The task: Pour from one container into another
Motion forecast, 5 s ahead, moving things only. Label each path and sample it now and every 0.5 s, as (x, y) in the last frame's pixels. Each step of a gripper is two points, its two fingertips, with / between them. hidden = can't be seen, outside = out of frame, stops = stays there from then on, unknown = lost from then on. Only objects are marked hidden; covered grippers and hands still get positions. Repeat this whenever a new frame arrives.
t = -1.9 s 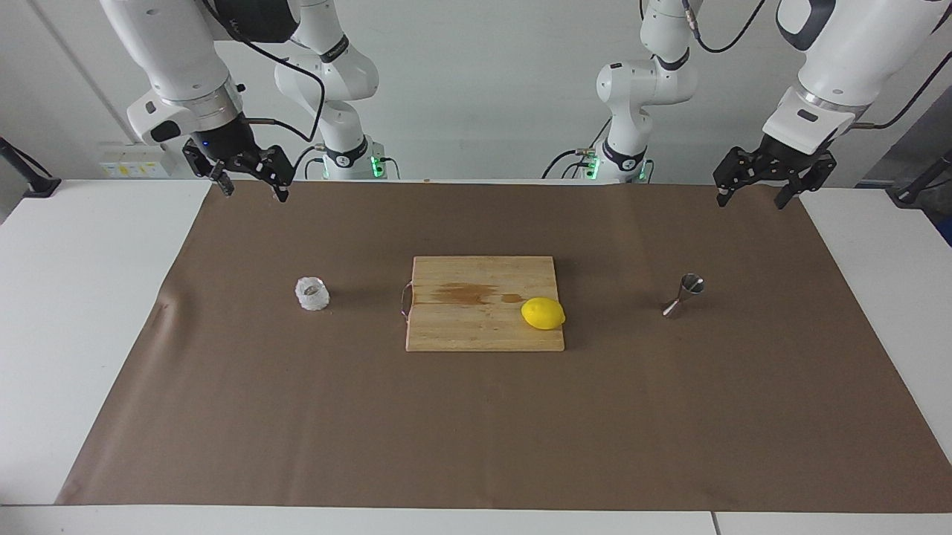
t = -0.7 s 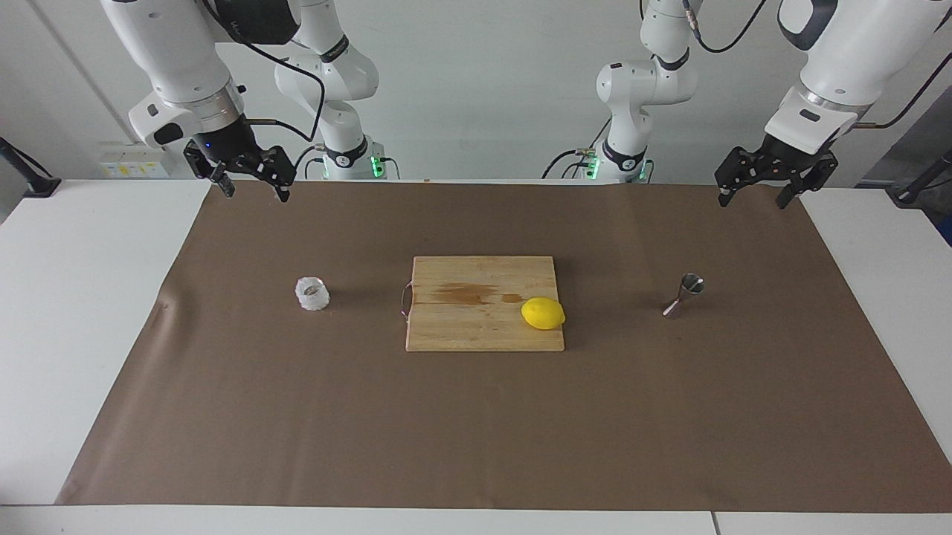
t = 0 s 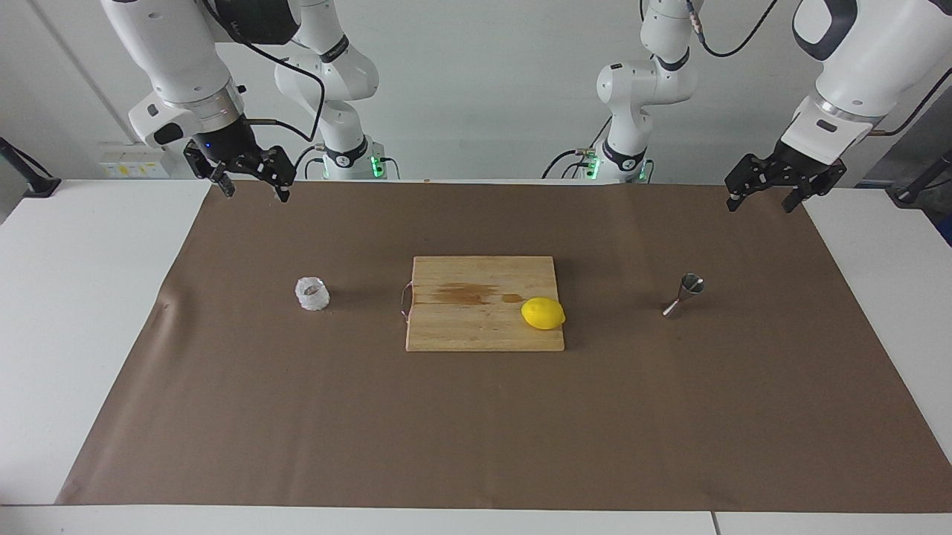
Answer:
robot's left gripper: (735, 206)/(786, 207) (754, 208)/(800, 208) (760, 230)/(798, 221) (748, 270)/(776, 255) (736, 297)/(754, 273) (734, 312)/(738, 282) (713, 311)/(714, 281) (702, 310)/(701, 280) (698, 309)/(697, 278) (692, 305)/(692, 276) (691, 303)/(691, 276)

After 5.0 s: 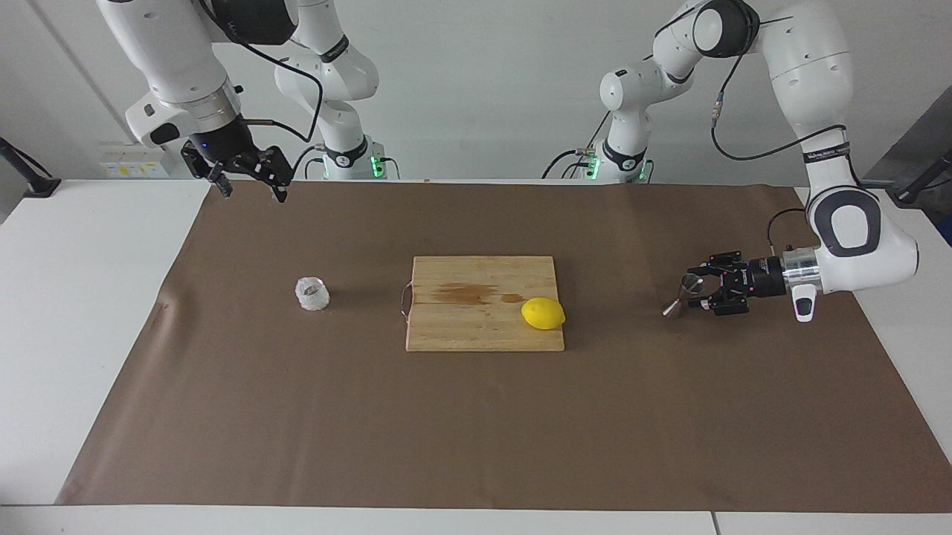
metal jigger: (684, 294) (683, 294) (683, 294) (683, 294) (676, 287) (618, 278) (559, 269) (516, 278) (481, 285) (470, 289) (469, 292)
robot's left gripper: (691, 303)/(691, 276) (688, 300)/(687, 280) (686, 298)/(686, 282) (687, 298)/(686, 281) (681, 292)/(681, 273) (626, 273)/(630, 254) (559, 271)/(564, 252) (509, 279)/(515, 260) (476, 288)/(482, 269) (467, 296)/(473, 277) (465, 297)/(471, 278)

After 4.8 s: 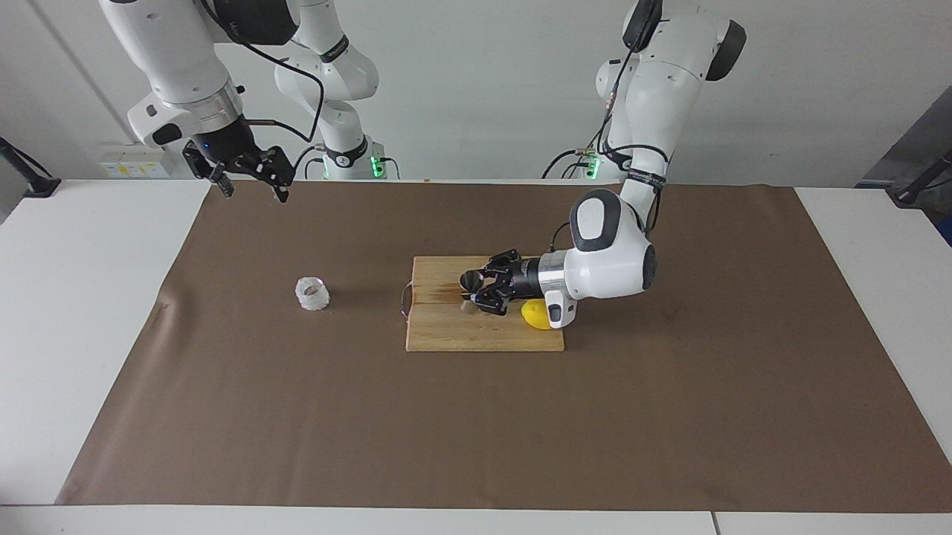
robot's left gripper: (465, 297)/(471, 278) (464, 297)/(470, 279) (463, 299)/(470, 280) (464, 304)/(475, 275) (464, 299)/(479, 266) (498, 287)/(520, 256) (536, 288)/(561, 260) (610, 288)/(633, 256) (659, 261)/(687, 233) (682, 249)/(715, 227) (702, 241)/(743, 233)
robot's right gripper: (232, 193)/(283, 198) (232, 193)/(283, 198) (232, 193)/(283, 198) (232, 193)/(283, 198) (234, 193)/(284, 198) (236, 197)/(288, 196) (238, 207)/(288, 191) (238, 225)/(279, 197) (255, 256)/(279, 220) (270, 285)/(284, 250) (282, 299)/(294, 265)

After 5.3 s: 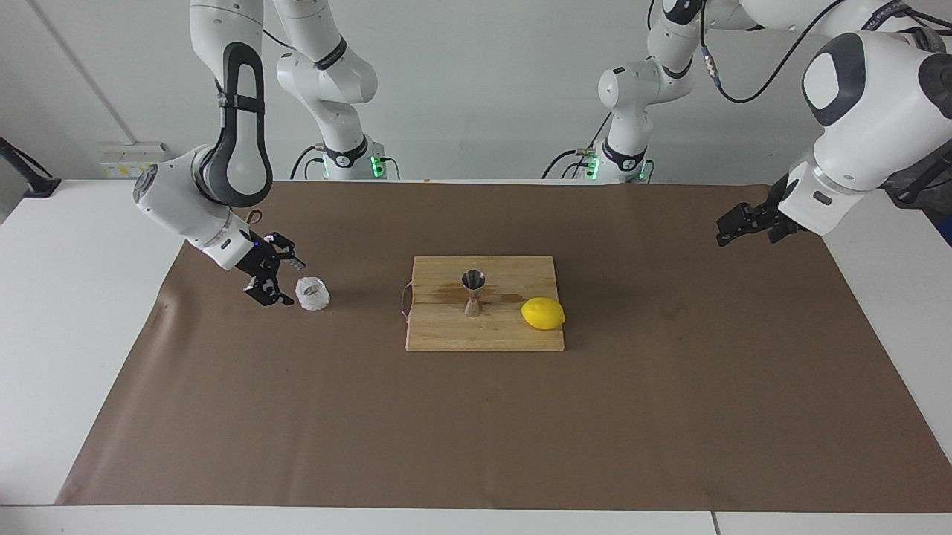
small clear glass: (312, 293) (312, 293) (312, 293) (313, 293) (315, 293) (322, 290) (349, 286) (372, 283) (399, 282) (429, 281) (440, 285)
robot's left gripper: (724, 241)/(771, 237) (718, 227)/(768, 224) (724, 224)/(774, 221) (734, 221)/(784, 220) (725, 203)/(774, 202) stops
robot's right gripper: (291, 303)/(302, 269) (301, 307)/(311, 274) (311, 312)/(321, 280) (314, 311)/(323, 281) (318, 307)/(323, 289) (325, 307)/(331, 288) (354, 301)/(361, 282) (370, 300)/(379, 281) (398, 299)/(407, 279) (424, 298)/(431, 279) (438, 302)/(443, 283)

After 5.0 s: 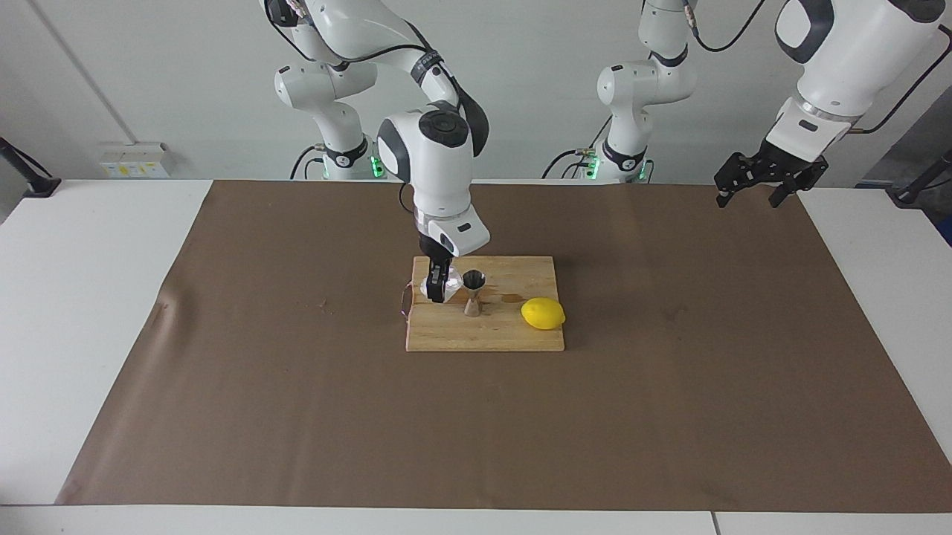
small clear glass: (440, 285) (446, 281) (447, 281) (451, 280) stops
robot's right gripper: (438, 302)/(443, 283) (447, 298)/(446, 280) (446, 300)/(442, 283) (453, 299)/(446, 283) (459, 294)/(449, 279) (454, 293)/(444, 278) stops

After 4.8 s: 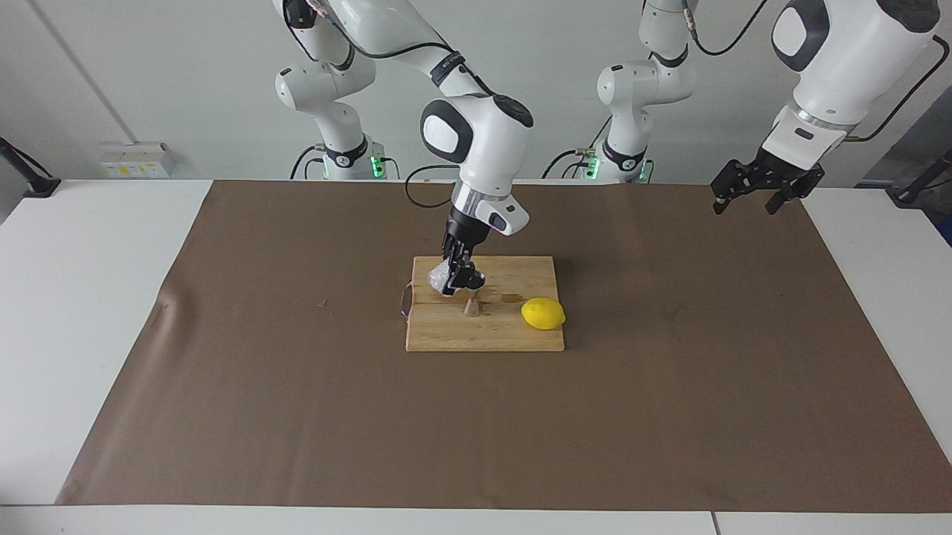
small clear glass: (448, 275) (450, 270) (422, 262) (386, 276) (357, 286) (341, 291) (334, 294) (327, 294) (317, 294) stops
robot's right gripper: (447, 294)/(444, 277) (451, 287)/(450, 270) (421, 281)/(423, 261) (381, 297)/(385, 277) (359, 302)/(362, 282) (344, 307)/(347, 288) (336, 310)/(340, 291) (331, 310)/(335, 291) (317, 310)/(322, 291) (305, 314)/(315, 280) (286, 298)/(306, 263)

